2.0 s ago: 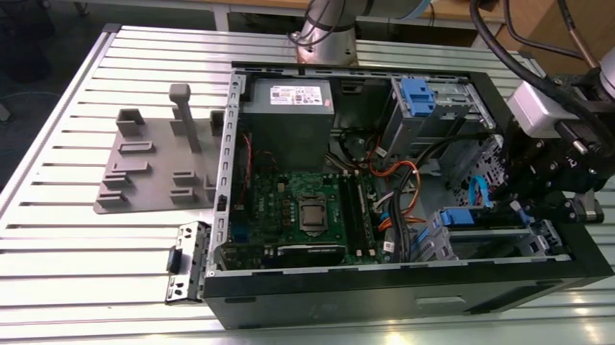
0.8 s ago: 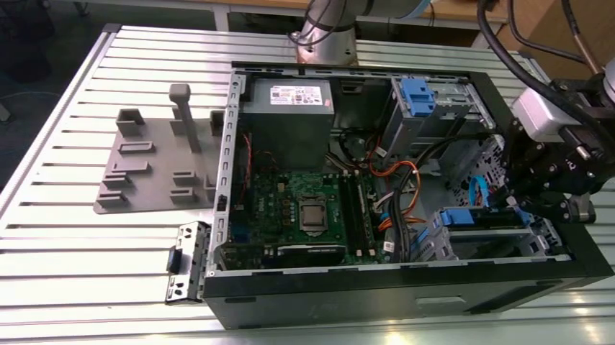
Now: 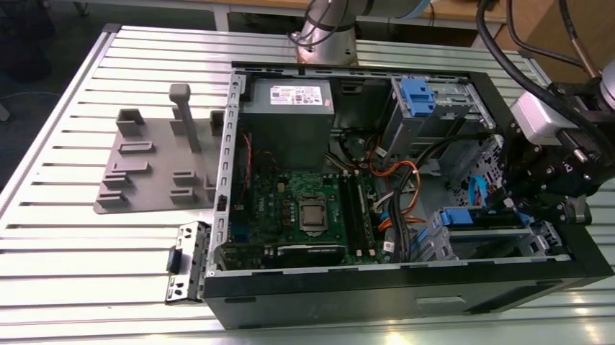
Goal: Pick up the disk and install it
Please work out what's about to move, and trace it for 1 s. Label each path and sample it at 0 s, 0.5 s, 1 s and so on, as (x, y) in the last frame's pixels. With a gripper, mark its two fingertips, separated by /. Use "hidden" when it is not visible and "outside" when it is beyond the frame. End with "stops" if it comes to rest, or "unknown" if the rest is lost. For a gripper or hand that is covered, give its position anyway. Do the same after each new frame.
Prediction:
gripper: (494, 205)/(494, 205) (496, 204)/(496, 204) (505, 197)/(505, 197)

